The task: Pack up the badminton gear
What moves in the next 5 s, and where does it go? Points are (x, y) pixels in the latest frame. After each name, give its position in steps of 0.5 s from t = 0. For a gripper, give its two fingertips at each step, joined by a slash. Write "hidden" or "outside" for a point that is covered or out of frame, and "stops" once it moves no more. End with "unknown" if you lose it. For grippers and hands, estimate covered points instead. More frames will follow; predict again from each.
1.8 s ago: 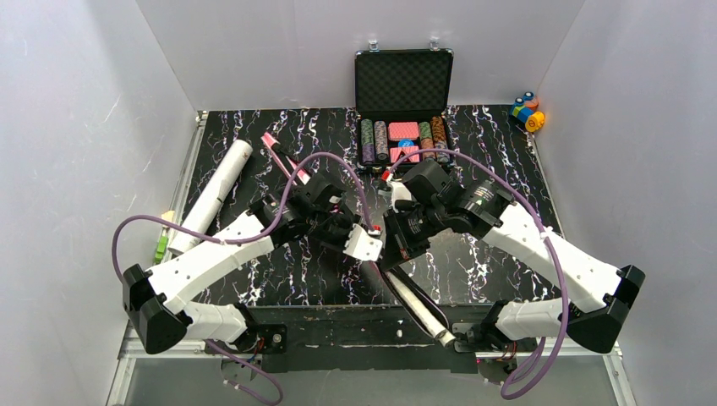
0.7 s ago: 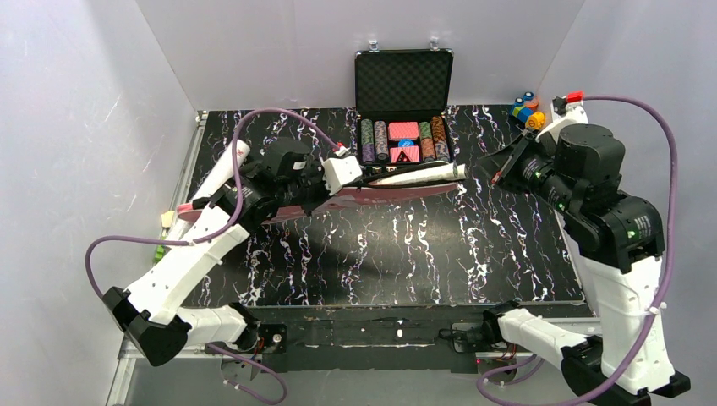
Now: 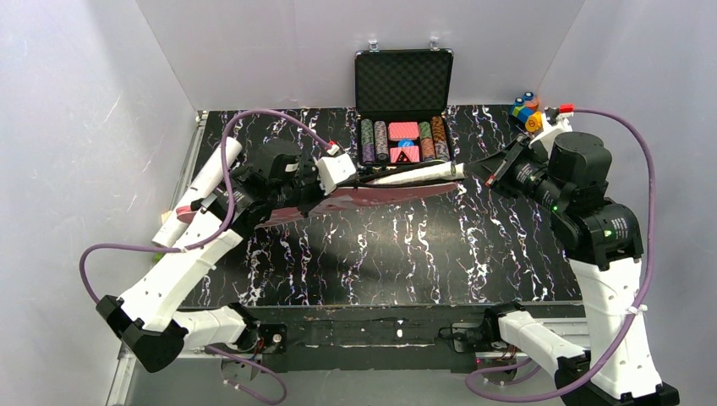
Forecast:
pink racket bag: (319, 203) (319, 204) (320, 203) (322, 201) (326, 196) (331, 190) (333, 187) (334, 186) (335, 184) stops
robot's left gripper: (329, 193)/(329, 193) (331, 194)/(331, 194) (335, 192)/(335, 192) (339, 188)/(339, 188) (340, 185)/(341, 185) (352, 176)/(352, 176) (354, 174)/(354, 175) (355, 173)/(355, 174) (356, 173)/(356, 173) (359, 173)/(359, 173) (361, 166)/(361, 166)
robot's right gripper: (468, 166)/(468, 166) (456, 177)/(456, 177) (450, 181)/(450, 181) (470, 162)/(471, 163) (446, 163)/(457, 171) (404, 180)/(413, 185) (387, 166)/(394, 171) (382, 159)/(389, 165) (380, 155)/(386, 160) (390, 152)/(400, 161) (408, 155)/(415, 162)

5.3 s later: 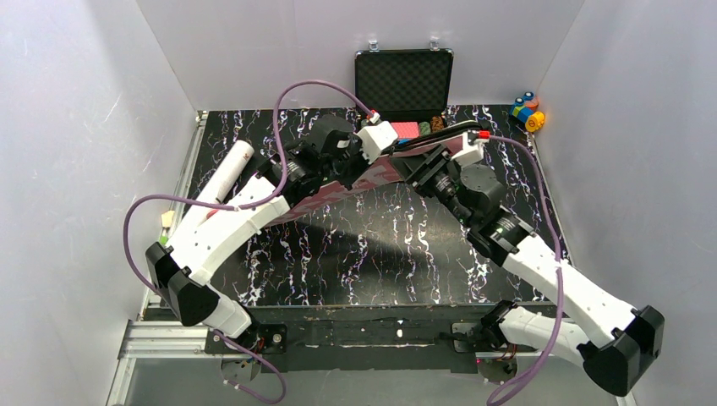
pink racket bag: (342, 181) (342, 181) (342, 181) (342, 181) (345, 182) (351, 184) (357, 186) (362, 187) (365, 191) (370, 201) (368, 216)
robot's left gripper: (363, 166)/(363, 166) (363, 166)/(363, 166) (363, 166)/(363, 166) (364, 166)/(364, 167) (367, 168)/(367, 168) (368, 169)/(368, 169) (368, 172)/(368, 172) (371, 174)/(372, 174) (374, 176)/(374, 176) (403, 199)/(403, 199) (408, 190)/(420, 220)
robot's right gripper: (392, 157)/(401, 165) (386, 152)/(393, 158) (386, 151)/(389, 155) (387, 153)/(389, 154) (398, 155)/(398, 155) (434, 158)/(434, 158) (472, 164)/(472, 164) (502, 175)/(502, 175) (524, 181)/(545, 196) (541, 194)/(564, 211) (516, 197)/(541, 215)

